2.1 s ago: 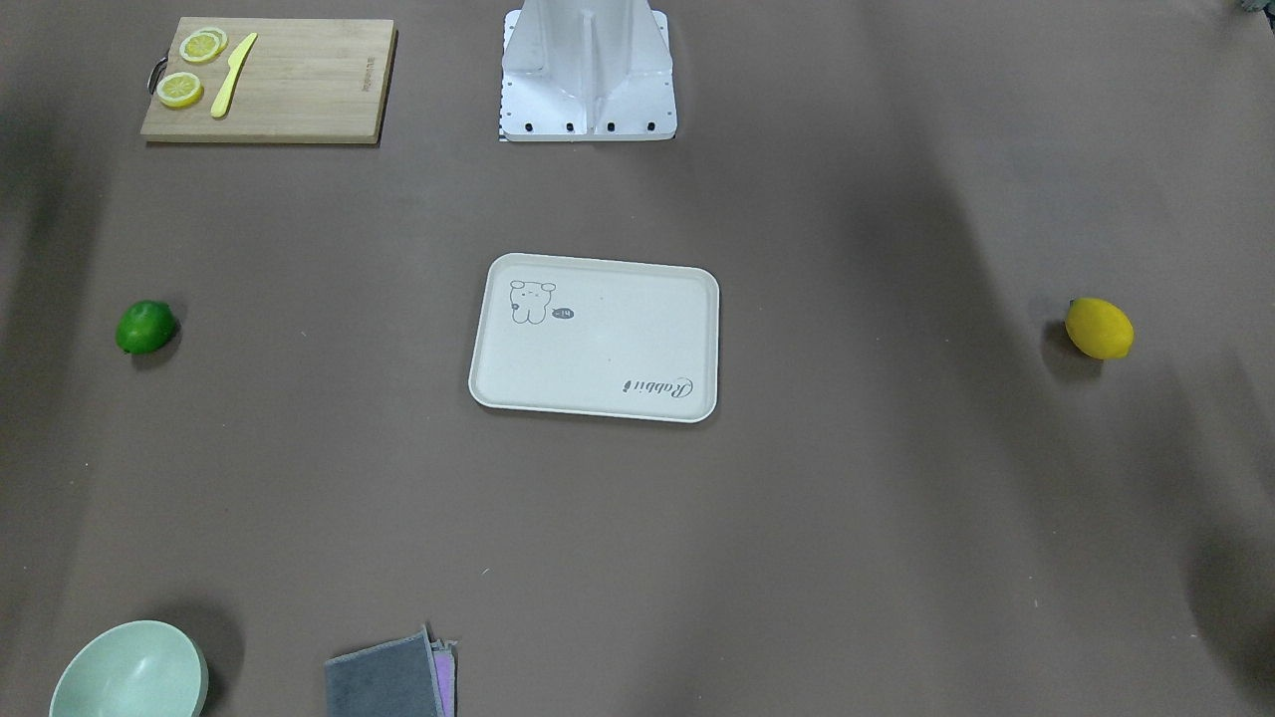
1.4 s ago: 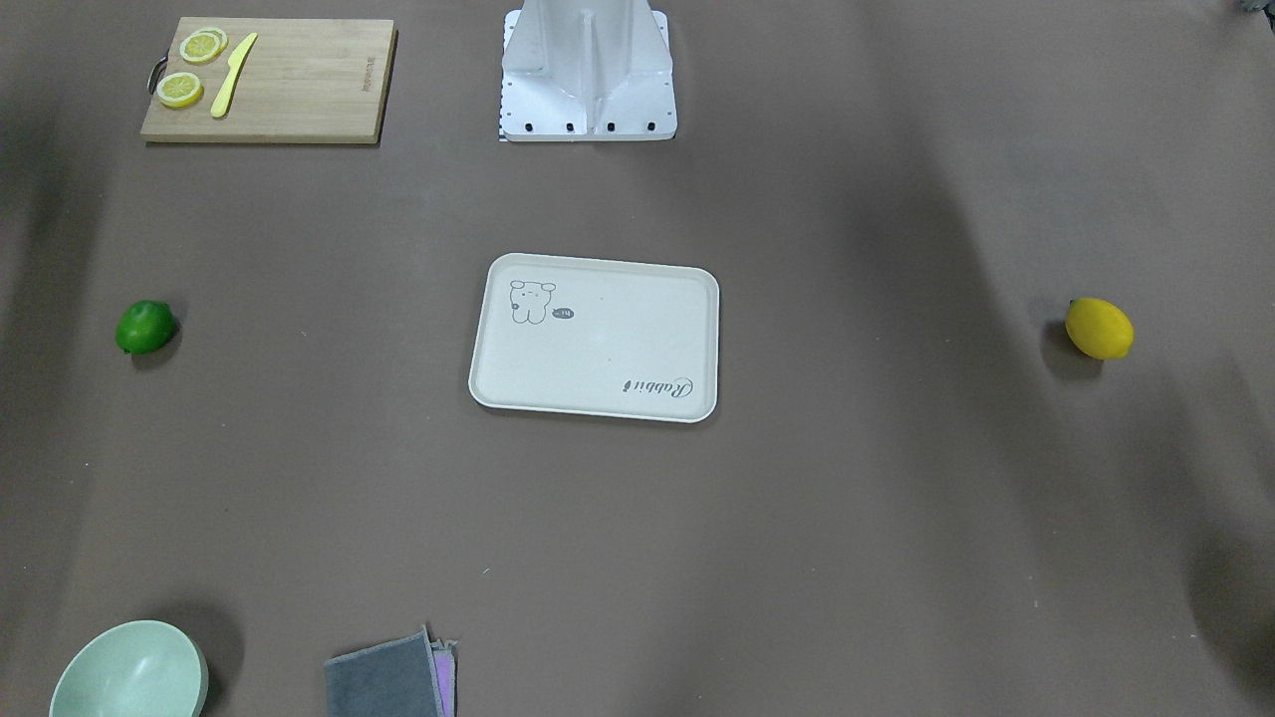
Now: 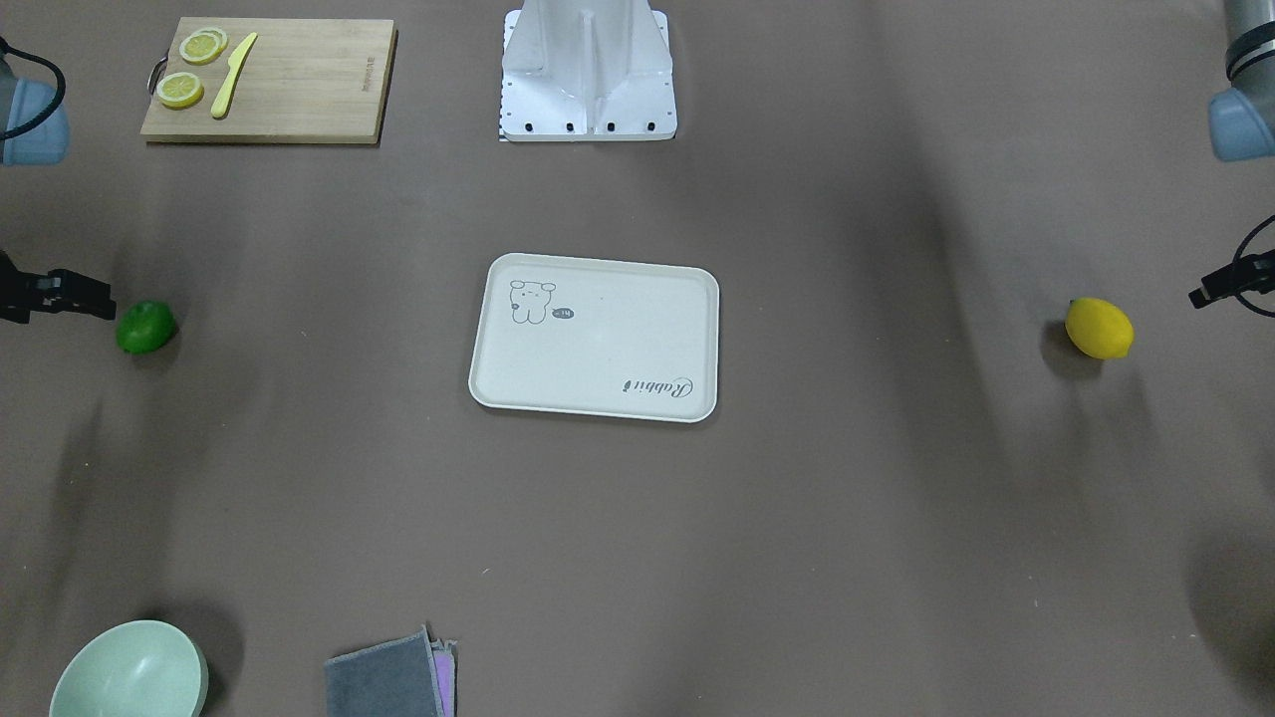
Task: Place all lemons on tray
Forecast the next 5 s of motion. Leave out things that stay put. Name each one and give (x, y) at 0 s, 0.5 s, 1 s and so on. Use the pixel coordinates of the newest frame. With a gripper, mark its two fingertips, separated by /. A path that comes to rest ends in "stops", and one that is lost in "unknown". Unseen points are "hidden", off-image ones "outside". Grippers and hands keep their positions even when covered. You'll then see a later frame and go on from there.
green lime: (145, 327) (145, 327) (145, 327) (145, 327) (149, 328) (193, 313) (242, 296) (291, 279) (360, 289) (431, 303) (494, 315)
yellow lemon: (1100, 329) (1100, 329) (1100, 329) (1100, 329) (1102, 325) (1090, 331) (1078, 338) (1065, 346) (979, 344) (883, 341) (794, 337)
robot's left gripper: (1259, 288)/(1199, 300) (1177, 311)/(1125, 328) (1145, 332)/(1093, 350) (1132, 331)/(1080, 347) (1122, 328)/(1079, 340) (1113, 330)/(1077, 340) (1089, 329)/(1052, 339) (1083, 350)/(1039, 361) (1039, 365)/(989, 380) (911, 353)/(860, 372) (815, 336)/(767, 357)
robot's right gripper: (111, 318)/(34, 323) (155, 330)/(81, 338) (175, 328)/(104, 336) (182, 328)/(115, 335) (183, 328)/(138, 333) (183, 329)/(138, 334) (229, 293)/(183, 299) (328, 277)/(282, 282) (414, 275)/(369, 280) (476, 294)/(433, 305) (521, 310)/(480, 325)

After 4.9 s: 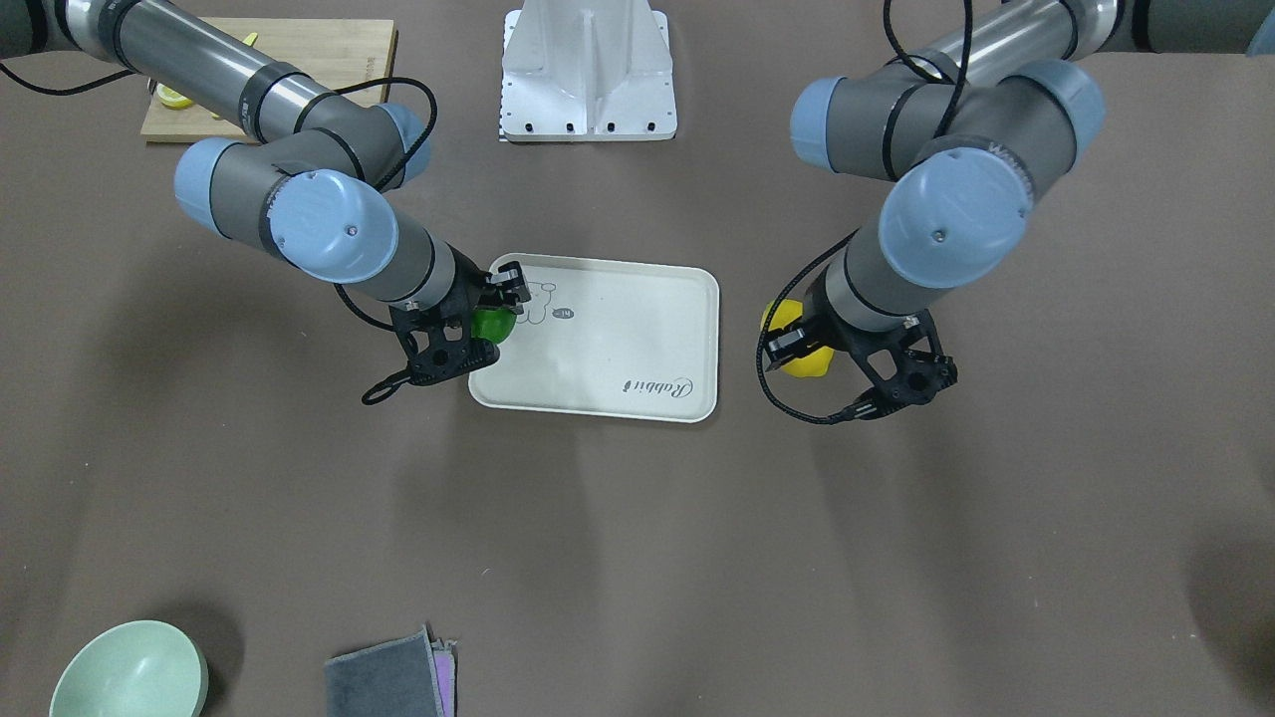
green lime: (492, 315) (507, 318) (521, 321) (532, 325) (539, 331) stops
yellow lemon: (801, 339) (756, 327) (712, 316) (684, 309) (671, 306) (658, 302) stops
robot's left gripper: (828, 339)/(779, 360) (755, 321)/(709, 343) (720, 310)/(677, 332) (689, 296)/(648, 317) (677, 298)/(637, 318) (679, 296)/(633, 320) (701, 304)/(643, 336) (822, 333)/(759, 363) (997, 345)/(933, 370) (1149, 339)/(1084, 358) (1241, 318)/(1177, 331)
robot's right gripper: (517, 309)/(475, 324) (535, 315)/(495, 332) (552, 316)/(513, 334) (560, 315)/(505, 341) (521, 346)/(455, 373) (457, 368)/(388, 393) (365, 347)/(299, 367) (258, 297)/(193, 320) (125, 292)/(56, 316) outside outside

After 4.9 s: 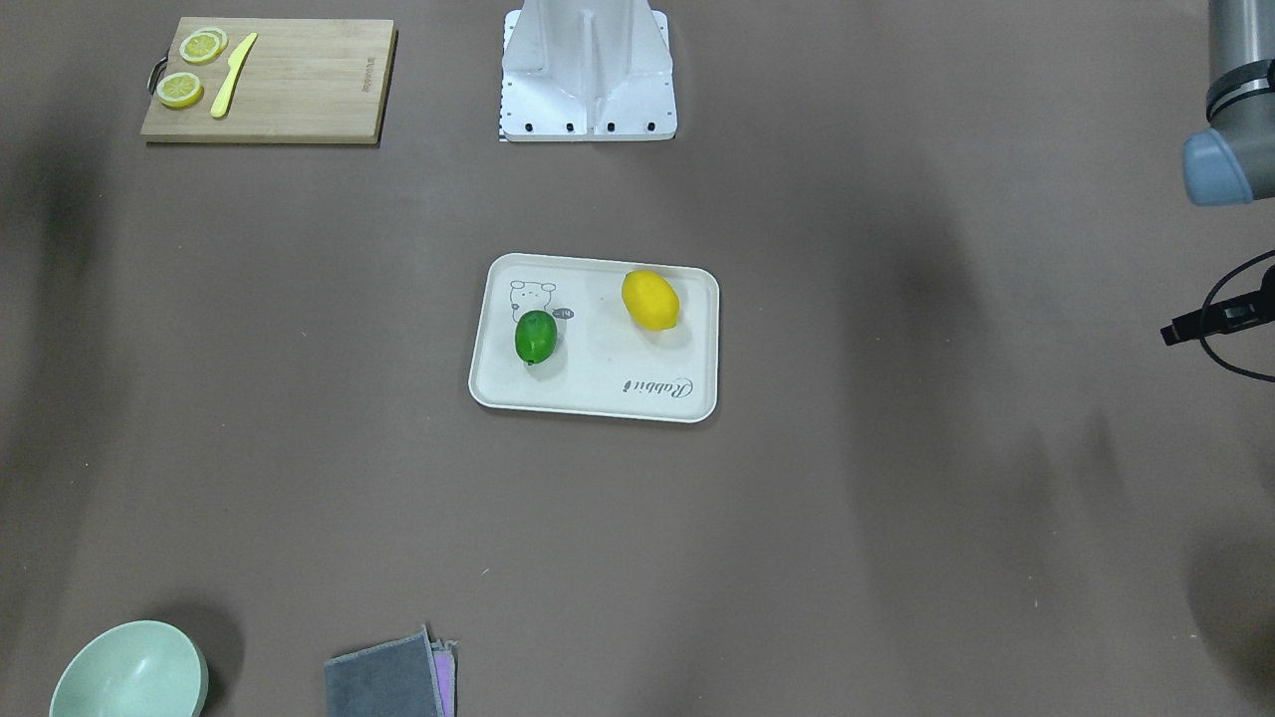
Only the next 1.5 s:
robot's left gripper: (1229, 323)/(1165, 337) outside/(1237, 286) outside outside

